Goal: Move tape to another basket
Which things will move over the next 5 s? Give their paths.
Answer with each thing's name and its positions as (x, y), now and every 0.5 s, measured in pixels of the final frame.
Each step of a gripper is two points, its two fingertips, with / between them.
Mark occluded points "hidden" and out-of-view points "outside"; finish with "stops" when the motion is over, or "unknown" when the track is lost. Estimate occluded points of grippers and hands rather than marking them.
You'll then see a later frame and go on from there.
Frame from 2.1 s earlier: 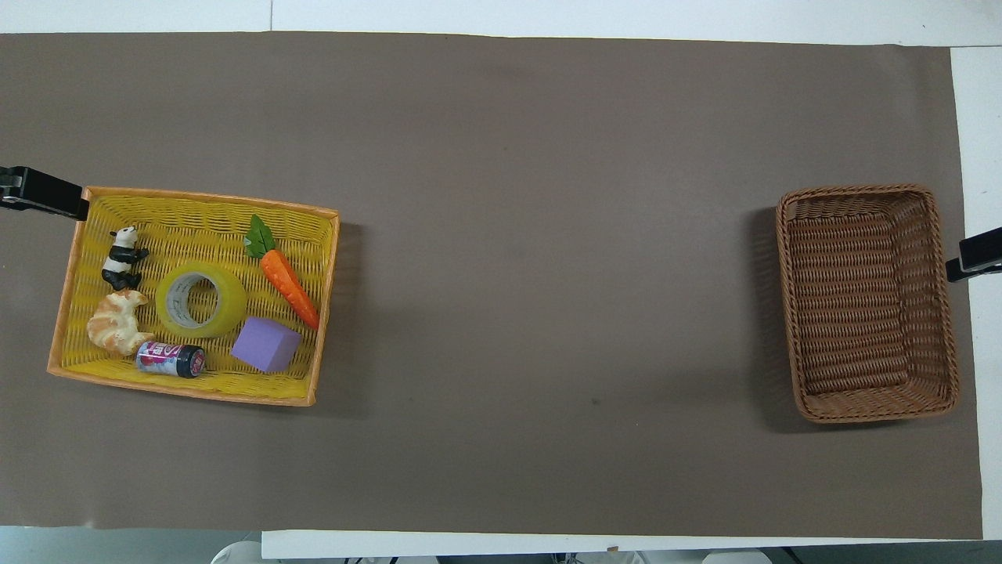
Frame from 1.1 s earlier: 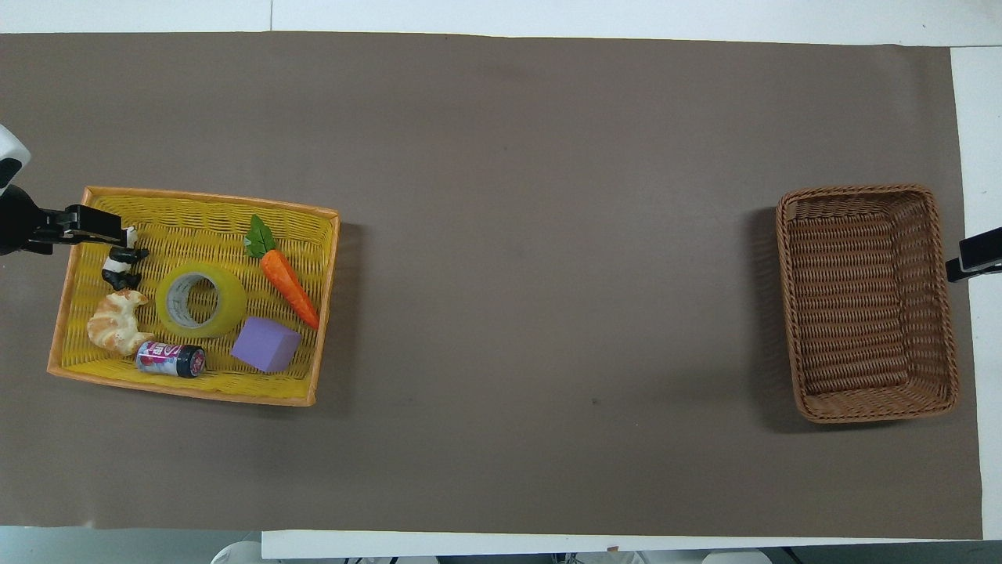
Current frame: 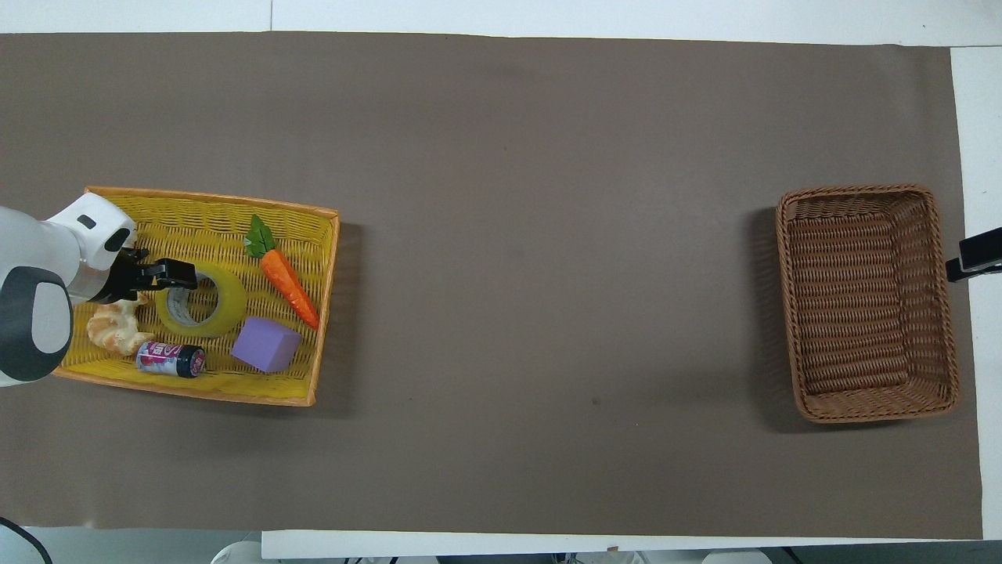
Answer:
yellow tape roll: (200, 299) (200, 299) (201, 299) (202, 287) (209, 224) (323, 192) (374, 194) (388, 195) (406, 200) (428, 210) (435, 211)
robot's left gripper: (188, 281)/(132, 292) (194, 294)/(138, 304) (200, 304)/(148, 312) (184, 300)/(170, 302) (183, 213)/(170, 217) (311, 206)/(299, 211) (354, 208)/(341, 213) (360, 204)/(347, 209) (380, 208)/(367, 213) (405, 219)/(392, 223) (411, 221)/(398, 224)
robot's right gripper: outside/(954, 272) outside/(954, 272) outside/(954, 272) outside/(954, 272) outside/(954, 272) outside/(954, 272) outside/(953, 277) (924, 241)/(869, 241) (741, 201)/(710, 194) (552, 197)/(516, 188) (527, 207)/(489, 195)

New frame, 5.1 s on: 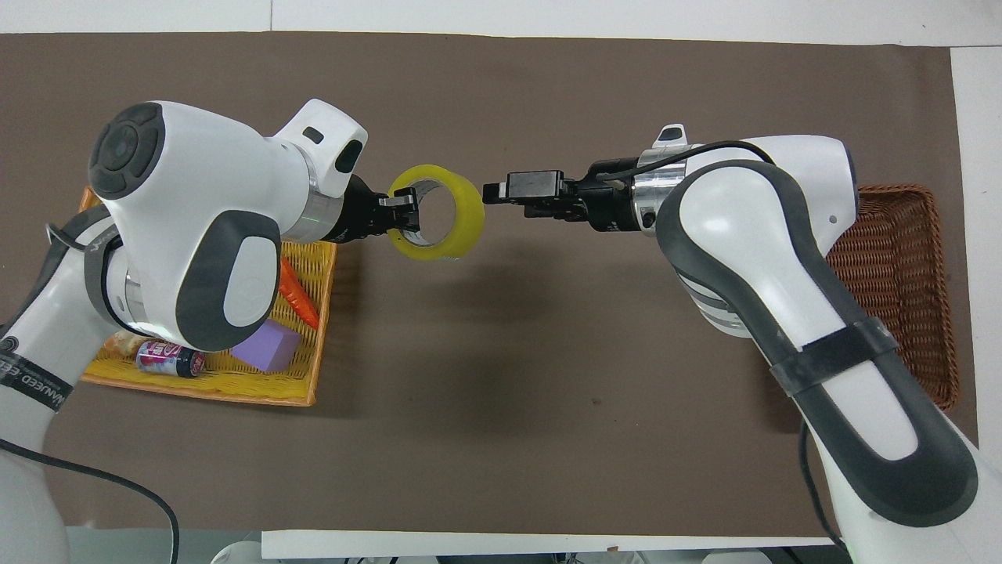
yellow tape roll: (435, 211) (435, 211) (435, 211) (433, 211) (432, 210) (431, 211) (431, 211) (434, 209) (509, 192) (684, 220) (839, 279)
robot's left gripper: (411, 221)/(398, 224) (411, 220)/(397, 224) (411, 220)/(397, 224) (411, 220)/(397, 224) (409, 220)/(396, 223) (412, 218)/(393, 223) (421, 211)/(376, 224) (350, 184)/(292, 209) (162, 167)/(95, 191) (57, 174)/outside (34, 182)/outside
robot's right gripper: (524, 209)/(486, 196) (489, 221)/(449, 207) (480, 220)/(443, 204) (475, 219)/(443, 206) (469, 217)/(447, 210) (468, 218)/(447, 211) (467, 219)/(446, 211) (467, 219)/(446, 212) (525, 195)/(509, 186) (723, 215)/(720, 207) (874, 285)/(876, 283)

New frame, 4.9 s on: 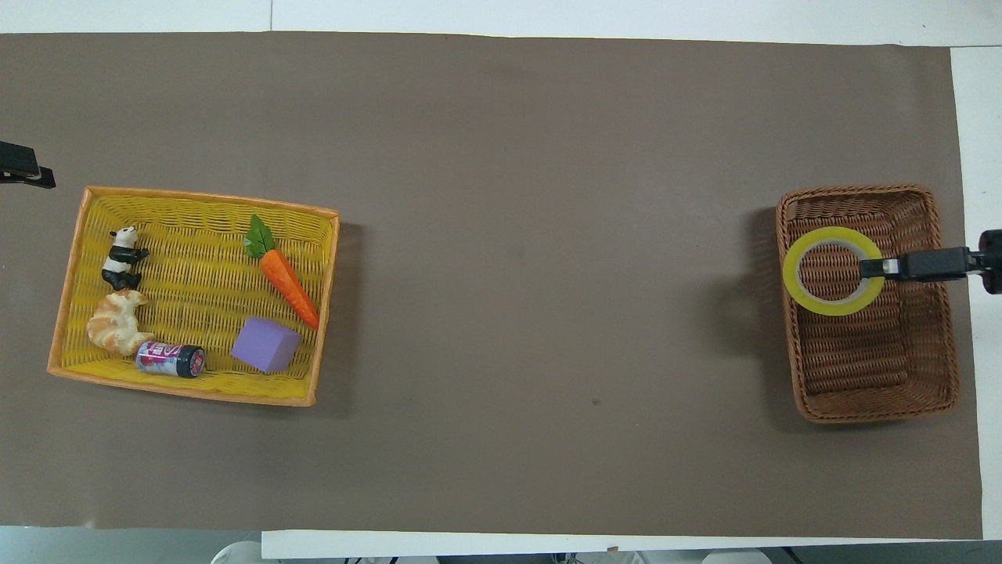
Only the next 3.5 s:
yellow tape roll: (833, 271) (853, 299) (847, 312) stops
robot's left gripper: (43, 177)/outside (43, 185)/outside (96, 193)/(11, 197) (86, 199)/(3, 201) stops
robot's right gripper: (852, 270)/(851, 266) (872, 299)/(875, 298) (867, 310)/(867, 310) (871, 312)/(869, 314) (925, 284)/(908, 293) (987, 244)/(927, 259) (991, 263)/(910, 259) (986, 246)/(899, 247)

